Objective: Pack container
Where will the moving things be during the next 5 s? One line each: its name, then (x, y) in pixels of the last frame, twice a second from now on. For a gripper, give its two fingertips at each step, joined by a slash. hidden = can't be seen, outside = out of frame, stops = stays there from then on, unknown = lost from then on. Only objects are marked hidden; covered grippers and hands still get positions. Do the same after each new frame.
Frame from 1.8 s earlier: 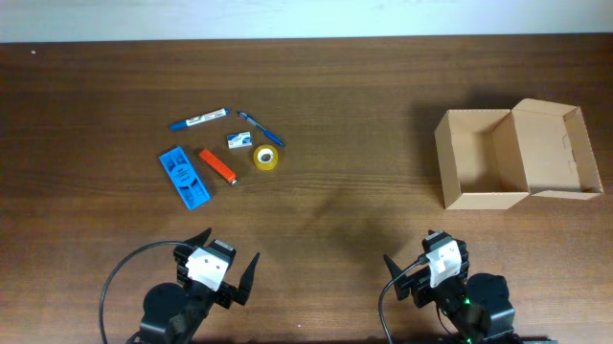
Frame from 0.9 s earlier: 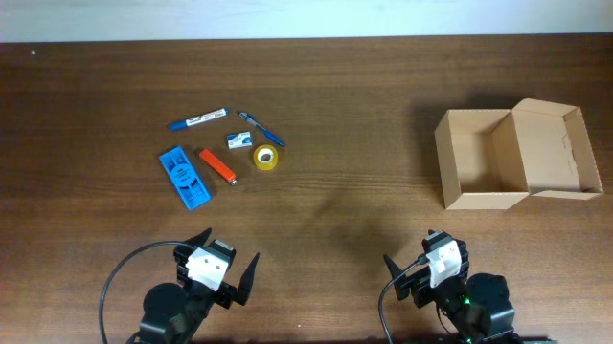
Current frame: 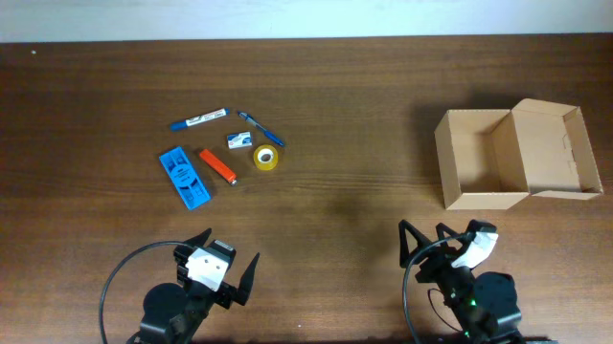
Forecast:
open cardboard box: (517, 155) (517, 155) (517, 155) (512, 156) (439, 82) (400, 105) (361, 128) (337, 143) stops
robot's right gripper: (403, 223)/(438, 226) (421, 138)/(469, 149) (429, 146)/(467, 149) (445, 148)/(445, 148) (374, 117)/(374, 117) (338, 179)/(338, 179) (332, 187)/(332, 187) (328, 185)/(330, 158) (385, 183)/(416, 150) (401, 229)/(436, 189) (401, 232)/(436, 193)

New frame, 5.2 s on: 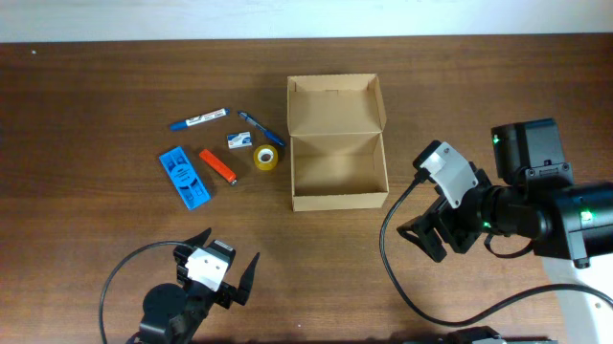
blue whiteboard eraser: (185, 178) (185, 178) (185, 178) (185, 178) (185, 178) (185, 178) (185, 178) (184, 178) (183, 180) (193, 175) (219, 160)
robot's left gripper: (210, 230)/(255, 253) (207, 224)/(254, 246) (191, 205)/(242, 218) (167, 188)/(214, 183) (160, 184)/(204, 170) (170, 178)/(202, 165) (166, 179)/(196, 166) (172, 181)/(194, 171) (173, 181)/(193, 171) (171, 184)/(192, 175) (207, 158)/(231, 153)

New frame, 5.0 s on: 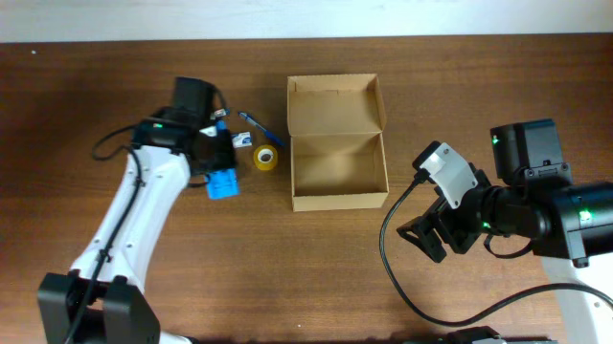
blue whiteboard eraser: (219, 160) (318, 150) (335, 167) (338, 178) (336, 185) (332, 186) stops
robot's left gripper: (207, 158)/(231, 153) (307, 135)/(329, 147) (332, 146)/(342, 168) (341, 160)/(342, 184) (339, 167)/(340, 190) (336, 167)/(337, 190) (334, 167)/(336, 193) (334, 141)/(339, 167) (244, 105)/(259, 128) (234, 125)/(245, 144) (231, 116)/(245, 142)

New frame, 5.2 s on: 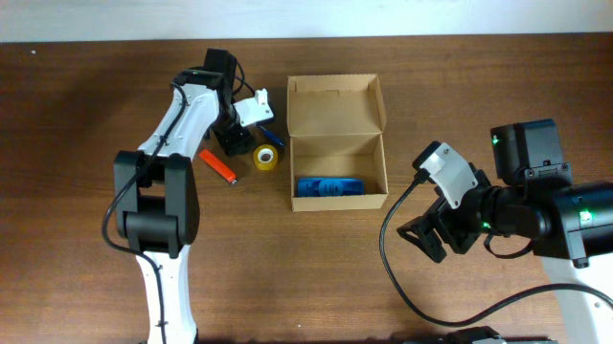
small white and blue staple box: hidden (239, 140) (239, 140) (240, 141) (240, 142) (240, 131) (239, 103) (280, 112) (309, 120) hidden (364, 174)
robot's left gripper: (233, 123)/(246, 148) (228, 127)/(240, 151) (234, 127)/(244, 146) (237, 130)/(246, 147) (239, 133)/(245, 145) (236, 131)/(241, 138) (231, 96)/(238, 103) (283, 96)/(289, 104) (323, 132)/(328, 142) (361, 152)/(370, 159) (358, 161)/(368, 160)

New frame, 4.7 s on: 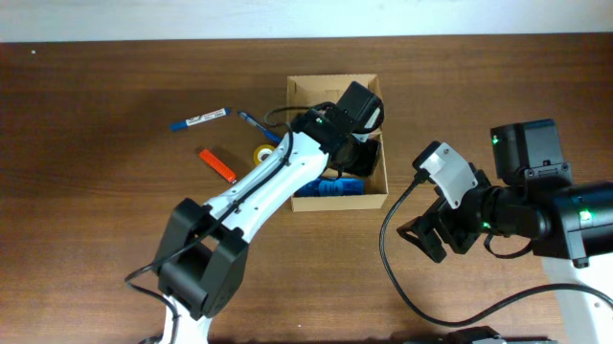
robot's left gripper: (362, 159)/(372, 162) (363, 168)/(373, 166) (368, 169)/(378, 167) (364, 170)/(384, 166) (333, 154)/(356, 150) (219, 156)/(235, 140) (220, 171)/(231, 155) (226, 178)/(234, 166) (229, 175)/(234, 170) (289, 135)/(297, 133) (323, 136)/(329, 142)

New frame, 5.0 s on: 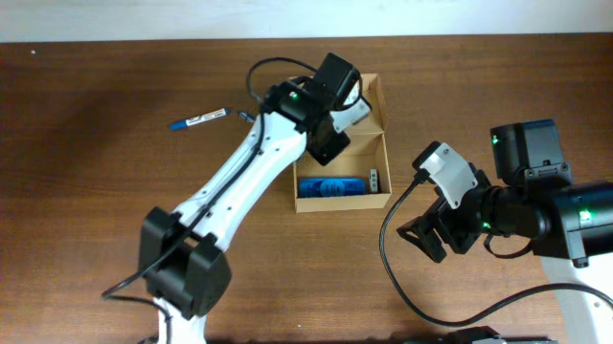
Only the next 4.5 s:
robot's left gripper: (323, 136)/(329, 142) (311, 152)/(312, 159) (309, 149)/(311, 168) (307, 127)/(314, 148) (272, 147)/(286, 162) (243, 146)/(263, 154) (244, 149)/(280, 158) (246, 148)/(282, 157) (241, 154)/(274, 159) (238, 156)/(266, 156)

